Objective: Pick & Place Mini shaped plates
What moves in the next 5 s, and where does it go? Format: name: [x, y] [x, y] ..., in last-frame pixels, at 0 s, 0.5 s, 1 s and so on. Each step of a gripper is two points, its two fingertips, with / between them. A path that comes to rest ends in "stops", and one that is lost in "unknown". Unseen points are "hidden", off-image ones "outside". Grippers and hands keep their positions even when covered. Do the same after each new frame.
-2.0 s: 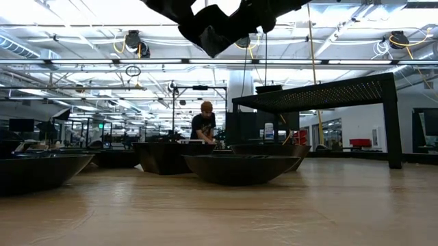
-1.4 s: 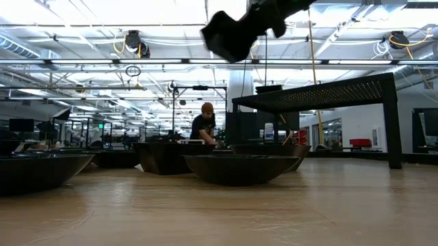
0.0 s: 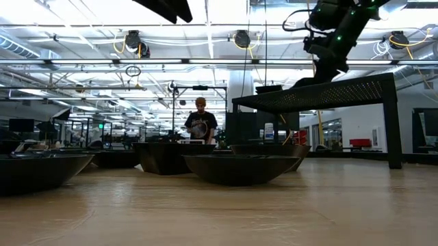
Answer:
black mini square plate: [173, 158] [173, 158] [173, 158] [173, 158] [172, 158] [174, 140] [208, 50] [220, 38] [229, 33] [238, 39] [246, 36]
robot's left gripper: [178, 22]/[191, 20] [178, 23]/[191, 21] [170, 86]/[179, 82] [167, 148]/[177, 144] [161, 155]/[166, 152] [169, 146]/[169, 146] [206, 36]/[206, 36] [214, 21]/[214, 21] [219, 12]/[219, 12] [226, 17]/[227, 17] outside
robot's right gripper: [314, 88]/[314, 88] [311, 72]/[314, 74] [300, 34]/[300, 39] [292, 29]/[291, 35] [290, 32]/[289, 38] [290, 32]/[288, 37] [288, 3]/[284, 10] [277, 9]/[275, 13] [265, 35]/[262, 40] [260, 42]/[260, 45] [260, 46]/[260, 46]

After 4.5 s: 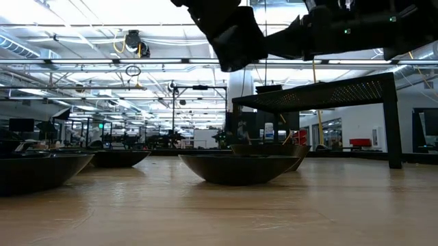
black mini square plate: [238, 39] [246, 36] [267, 45] [296, 63] [305, 71] [309, 77] [308, 83] [307, 85] [310, 88] stops
robot's left gripper: [226, 17]/[227, 17] outside outside [192, 25]/[208, 25] [197, 49]/[211, 49] [185, 69]/[200, 71] [187, 68]/[201, 70] [188, 69]/[202, 71] [188, 69]/[202, 71] [194, 76]/[209, 76] [217, 132]/[232, 126]
robot's right gripper: [260, 42]/[260, 45] [260, 46]/[260, 46] [287, 48]/[287, 48] [314, 67]/[314, 67] [319, 68]/[319, 68] [321, 80]/[321, 80] [321, 63]/[324, 64] [310, 62]/[313, 63] [309, 79]/[313, 79] [303, 73]/[307, 75] [293, 40]/[293, 45]

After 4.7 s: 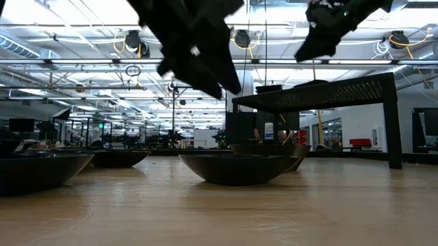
black mini square plate: [270, 156] [269, 148] [262, 136] [233, 110] [204, 85] [218, 50] [230, 55] [227, 47] [228, 49] [233, 45] [238, 54]
wide shallow black bowl: [239, 169] [239, 169] [236, 169] [223, 171] [209, 172] stops
robot's left gripper: [225, 96]/[240, 90] [225, 131]/[240, 123] [238, 154]/[255, 148] [242, 155]/[246, 154] [207, 71]/[207, 71] [227, 41]/[227, 41] [233, 29]/[233, 29] [229, 26]/[230, 26] [234, 24]/[235, 25] [241, 22]/[242, 22] outside
robot's right gripper: [296, 56]/[298, 60] [291, 37]/[292, 42] [291, 35]/[291, 41] [291, 36]/[291, 41] [286, 28]/[284, 35] [283, 22]/[278, 28] [272, 51]/[271, 52] [276, 37]/[275, 40] [266, 53]/[267, 55] [265, 49]/[264, 49] [265, 58]/[265, 58]

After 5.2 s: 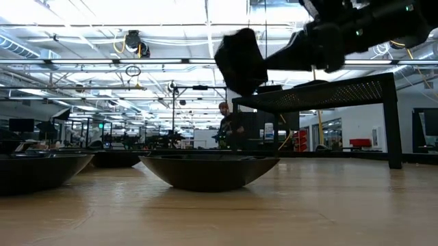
black mini square plate: [241, 61] [287, 24] [310, 55] [312, 72] [313, 87] stops
black mini square plate: [1, 152] [1, 152] [1, 152] [1, 152] [1, 152] [1, 152] [1, 152] [1, 152] [1, 150] [10, 124] [92, 89]
robot's left gripper: outside [191, 1]/outside [194, 38]/[208, 33] [194, 39]/[208, 34] [194, 39]/[208, 34] [132, 65]/[143, 63] outside outside outside outside [125, 22]/[125, 22]
robot's right gripper: [266, 59]/[266, 59] [304, 28]/[304, 28] [323, 53]/[323, 53] [325, 63]/[325, 63] [324, 63]/[328, 62] [314, 54]/[315, 57] [305, 50]/[306, 52] [302, 60]/[303, 62] [301, 57]/[302, 59] [299, 52]/[299, 55] [294, 8]/[290, 13]

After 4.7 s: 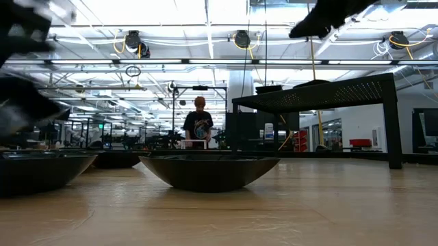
black mini square plate: [15, 108] [143, 76] [225, 60] [236, 69] [246, 65] [259, 65] [275, 43] [289, 49] [302, 63] [313, 77] [313, 86]
robot's left gripper: outside [169, 22]/[169, 22] [208, 84]/[208, 85] [221, 66]/[222, 66] [230, 65]/[230, 65] [236, 28]/[248, 25] outside [178, 37]/[194, 28] [179, 42]/[196, 34] stops
robot's right gripper: [294, 31]/[292, 35] [301, 0]/[295, 6] [277, 54]/[275, 57] [264, 64]/[263, 67] [261, 59]/[261, 61] [262, 62]/[262, 62] [274, 40]/[274, 40] [318, 58]/[318, 58] [320, 72]/[320, 72] [320, 73]/[322, 73] [309, 62]/[314, 63]

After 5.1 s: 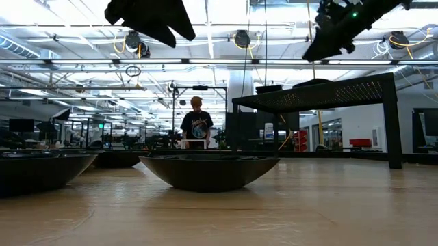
black mini square plate: hidden hidden hidden hidden hidden hidden hidden hidden [211, 25] [237, 74] [242, 70]
robot's left gripper: [178, 45]/[194, 37] [75, 107]/[78, 98] outside outside outside outside outside [93, 20]/[93, 20] [216, 23]/[217, 23] [240, 62]/[241, 63] [239, 62]/[239, 62]
robot's right gripper: [304, 57]/[309, 59] [297, 57]/[299, 61] [296, 62]/[298, 66] [296, 62]/[298, 66] [297, 63]/[299, 67] [297, 63]/[299, 67] [298, 64]/[300, 69] [297, 17]/[292, 26] [302, 24]/[296, 31] [276, 50]/[275, 56] [257, 66]/[261, 67]

